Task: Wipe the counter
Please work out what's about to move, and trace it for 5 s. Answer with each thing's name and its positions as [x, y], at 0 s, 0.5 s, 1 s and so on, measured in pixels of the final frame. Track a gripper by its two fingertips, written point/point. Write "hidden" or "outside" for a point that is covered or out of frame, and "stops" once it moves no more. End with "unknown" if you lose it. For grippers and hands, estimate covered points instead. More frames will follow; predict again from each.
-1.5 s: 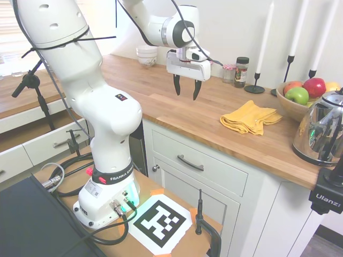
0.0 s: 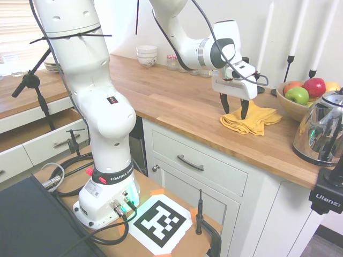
yellow cloth: [250, 118] [257, 122] [258, 122] [258, 122] [257, 121] [258, 121] [250, 115] [223, 104] [197, 96] [176, 93] [180, 93]
gripper: [243, 116]/[229, 111] [250, 123]/[236, 117] [251, 122]/[236, 115] [249, 121]/[235, 115] [244, 118]/[238, 115] [242, 116]/[242, 116] [235, 111]/[235, 111] [209, 100]/[209, 100] [185, 94]/[185, 94] [166, 92]/[166, 92] [162, 91]/[162, 91]

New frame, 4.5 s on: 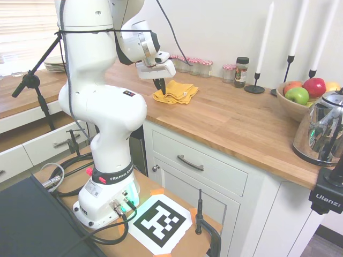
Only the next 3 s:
yellow cloth: [176, 93] [180, 93] [192, 94] [210, 98] [227, 104] [243, 112] [253, 117]
gripper: [166, 92]/[166, 92] [162, 91]/[162, 91] [182, 93]/[182, 93] [200, 94]/[200, 94] [215, 103]/[215, 103] [232, 111]/[232, 111] [241, 117]/[241, 117]

